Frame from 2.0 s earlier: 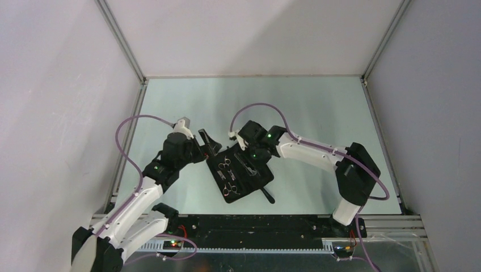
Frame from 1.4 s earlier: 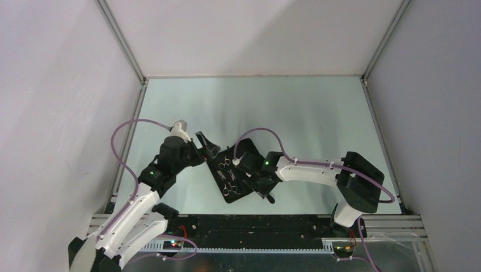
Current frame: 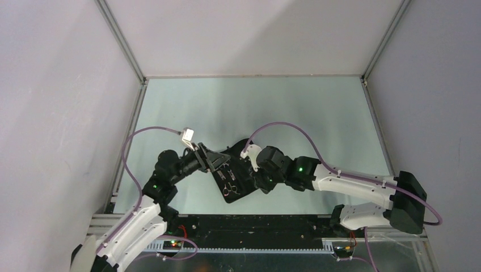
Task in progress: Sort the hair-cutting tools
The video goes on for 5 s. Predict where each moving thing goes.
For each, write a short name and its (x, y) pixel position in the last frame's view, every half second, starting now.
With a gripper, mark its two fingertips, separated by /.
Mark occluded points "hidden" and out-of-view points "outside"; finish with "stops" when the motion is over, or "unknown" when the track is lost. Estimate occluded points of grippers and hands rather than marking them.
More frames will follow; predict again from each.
black comb: (236, 165) (235, 164) (218, 154) (213, 149) (213, 146) (211, 145) (212, 145) (219, 146) (231, 153) (238, 158) (241, 160)
silver scissors: (229, 171) (229, 171) (229, 171) (229, 171) (229, 169) (228, 169) (228, 169) (228, 169) (232, 176) (240, 182) (243, 183)
silver scissors: (227, 184) (227, 184) (227, 184) (227, 184) (235, 183) (237, 181) (238, 181) (238, 181) (242, 186) (252, 190) (255, 191)
robot's left gripper: (223, 155)/(230, 156) (228, 154)/(228, 154) (206, 147)/(206, 147) (202, 142)/(202, 142) (201, 139)/(201, 139) (196, 139)/(196, 139) (198, 138)/(198, 138) (206, 141)/(206, 141) (218, 147)/(220, 147) (224, 156)/(225, 154) (215, 162)/(226, 153)
robot's right gripper: (258, 183)/(258, 183) (255, 185)/(259, 179) (265, 177)/(272, 172) (271, 174)/(272, 174) (268, 155)/(268, 155) (263, 149)/(263, 149) (263, 149)/(263, 149) (263, 149)/(263, 149) (261, 149)/(261, 149) (263, 149)/(263, 149) (263, 148)/(267, 143)

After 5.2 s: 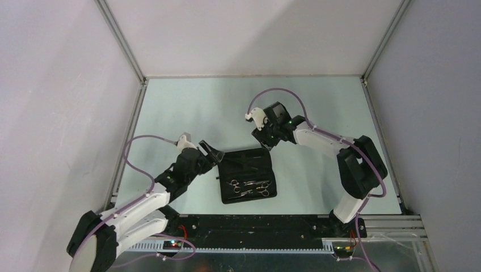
robot's left gripper: (211, 161)/(223, 153) (213, 171)/(225, 167) (222, 168)/(226, 167) (224, 167)/(225, 167) (224, 167)/(225, 167) (218, 160)/(227, 156) (221, 159)/(229, 157) (221, 161)/(228, 159) (219, 161)/(227, 158) (223, 161)/(224, 161) (226, 166)/(227, 166)
robot's right gripper: (263, 146)/(268, 139) (260, 167)/(264, 159) (261, 174)/(263, 167) (269, 168)/(271, 164) (271, 166)/(274, 161) (270, 161)/(276, 158) (274, 167)/(278, 165) stops

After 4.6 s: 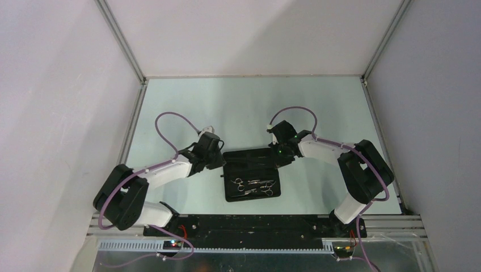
black zip case: (252, 175) (252, 175) (252, 175) (252, 175) (248, 172) (244, 168) (243, 168) (243, 167) (243, 167) (247, 169) (251, 172)
black comb: (247, 162) (247, 162) (247, 162) (247, 162) (241, 161) (233, 160) (232, 160) (232, 160) (232, 159) hidden hidden
silver scissors: (259, 190) (259, 190) (259, 190) hidden (262, 177) (262, 172) stops
robot's left gripper: (224, 162)/(225, 162) (226, 167)/(228, 166) (217, 160)/(231, 155) (190, 155)/(206, 146) (184, 162)/(201, 153) (186, 162)/(203, 154) (197, 155)/(213, 147) (211, 154)/(226, 147) (219, 157)/(232, 152) (232, 156)/(244, 153) (247, 164)/(260, 162)
robot's right gripper: (277, 166)/(277, 166) (277, 166)/(277, 166) (272, 164)/(282, 160) (263, 199)/(270, 188) (271, 199)/(277, 187) (278, 155)/(289, 150) (266, 161)/(275, 164) (266, 164)/(271, 168) (263, 165)/(268, 169) (260, 160)/(268, 169) (264, 156)/(267, 168)

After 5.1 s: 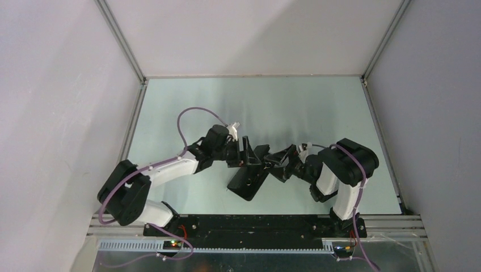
black zip case: (251, 173) (252, 173) (253, 174) (252, 174) (251, 174) (245, 165) (242, 159) stops
robot's left gripper: (248, 165)/(260, 162) (253, 173)/(266, 171) (244, 161)/(257, 159) (237, 163)/(249, 161) (242, 167)/(250, 166) (230, 165)/(237, 162) (223, 158)/(232, 156) (233, 154)/(237, 153) (235, 152)/(239, 151) (237, 151)/(241, 150) (238, 151)/(242, 149)
robot's right gripper: (264, 156)/(267, 168) (267, 162)/(269, 169) (268, 167)/(269, 169) (267, 167)/(268, 168) (264, 164)/(265, 165) (251, 151)/(252, 152) (243, 142)/(244, 142) (246, 144)/(249, 143) (247, 170)/(252, 169) (244, 187)/(250, 186) (242, 188)/(246, 188)

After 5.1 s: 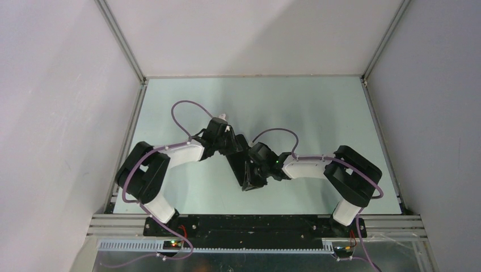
black zip case: (242, 159) (242, 159) (241, 155) (239, 155) (239, 157) (238, 157) (234, 156) (234, 156) (234, 156) (230, 152) (234, 149)
robot's left gripper: (239, 150)/(242, 149) (234, 152)/(244, 149) (219, 159)/(230, 152) (229, 167)/(236, 157) (239, 168)/(242, 162) (239, 165)/(240, 163) (233, 164)/(234, 163) (233, 166)/(234, 164) (233, 164)/(234, 162) (233, 163)/(234, 162) (237, 161)/(237, 159)
robot's right gripper: (243, 188)/(245, 188) (245, 188)/(245, 188) (243, 184)/(243, 184) (243, 184)/(243, 184) (242, 183)/(242, 183) (249, 183)/(249, 183) (266, 182)/(267, 181) (235, 184)/(244, 181) (235, 182)/(238, 181) (244, 178)/(244, 178) (263, 169)/(263, 169)

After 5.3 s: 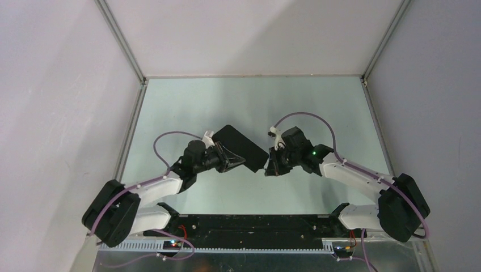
black zip case: (240, 148) (238, 159) (233, 159) (228, 157) (227, 157) (232, 154) (246, 155) (248, 161) (241, 160) stops
robot's left gripper: (243, 160)/(244, 159) (231, 166)/(239, 156) (224, 175)/(231, 164) (224, 177)/(230, 165) (228, 169)/(228, 169) (227, 167)/(227, 167) (239, 162)/(241, 160) (217, 161)/(229, 151) (222, 174)/(229, 162) (226, 174)/(232, 160) (230, 171)/(233, 163)
robot's right gripper: (267, 173)/(267, 173) (260, 186)/(260, 186) (245, 189)/(245, 189) (235, 182)/(235, 182) (239, 182)/(239, 182) (256, 171)/(256, 171) (262, 177)/(262, 177) (253, 185)/(253, 185) (239, 179)/(239, 179) (236, 172)/(236, 172) (236, 172)/(236, 172)

